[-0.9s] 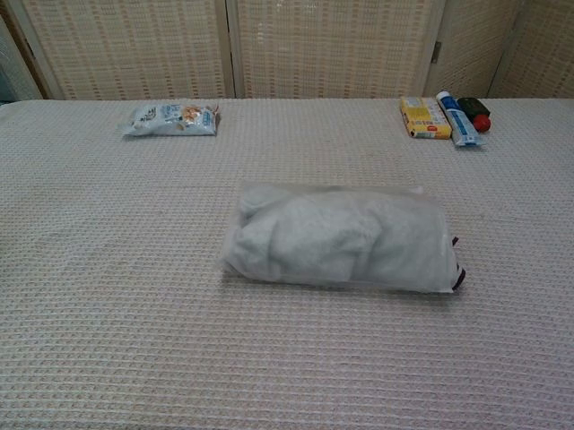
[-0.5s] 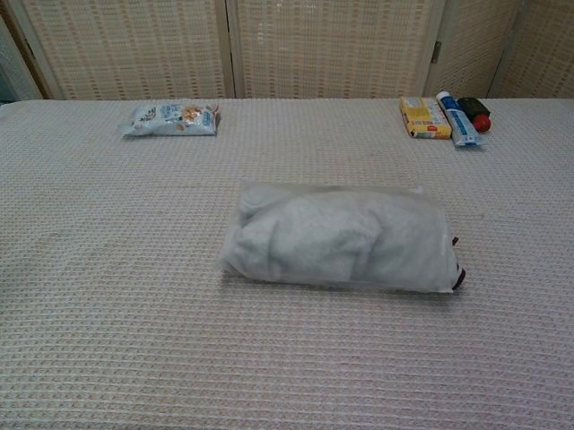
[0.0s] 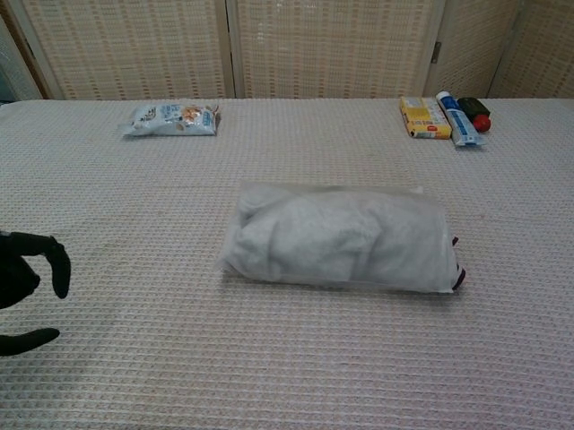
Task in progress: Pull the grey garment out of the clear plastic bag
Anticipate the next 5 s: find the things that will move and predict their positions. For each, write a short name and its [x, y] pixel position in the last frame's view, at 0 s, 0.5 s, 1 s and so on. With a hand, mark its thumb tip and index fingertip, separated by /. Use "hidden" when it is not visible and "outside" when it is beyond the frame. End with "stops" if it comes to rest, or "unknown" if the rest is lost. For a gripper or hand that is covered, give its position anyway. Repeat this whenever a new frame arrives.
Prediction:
left robot hand: [58, 332]/[62, 297] [165, 297]/[189, 250] [205, 285]/[218, 243] [217, 275]/[226, 241] [234, 275]/[240, 247] [232, 264]/[232, 254] [231, 261]/[229, 256] [232, 261]/[229, 257] [229, 257]/[227, 253] [225, 252]/[222, 247] [221, 245]/[217, 241]
right robot hand: outside outside outside outside outside outside [572, 260]/[561, 223] [534, 263]/[518, 230] [477, 249]/[467, 224] [442, 251]/[439, 231] [427, 255]/[425, 241]

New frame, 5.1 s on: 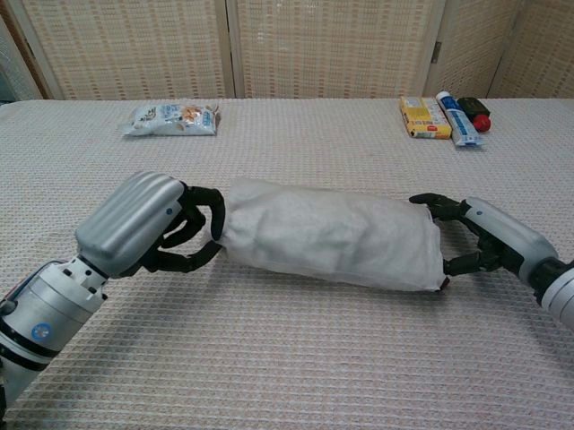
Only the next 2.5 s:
clear plastic bag: [328, 236] [315, 235] [251, 228] [221, 225] [236, 231] [240, 232]
grey garment: [335, 236] [348, 239] [428, 244] [469, 260] [471, 267] [471, 268]
left robot hand: [220, 244]/[216, 239] [204, 235]/[201, 230] [137, 215]/[134, 211] [107, 219]/[104, 214] [125, 228]/[133, 173] outside
right robot hand: [425, 255]/[422, 243] [465, 232]/[466, 225] outside outside outside outside

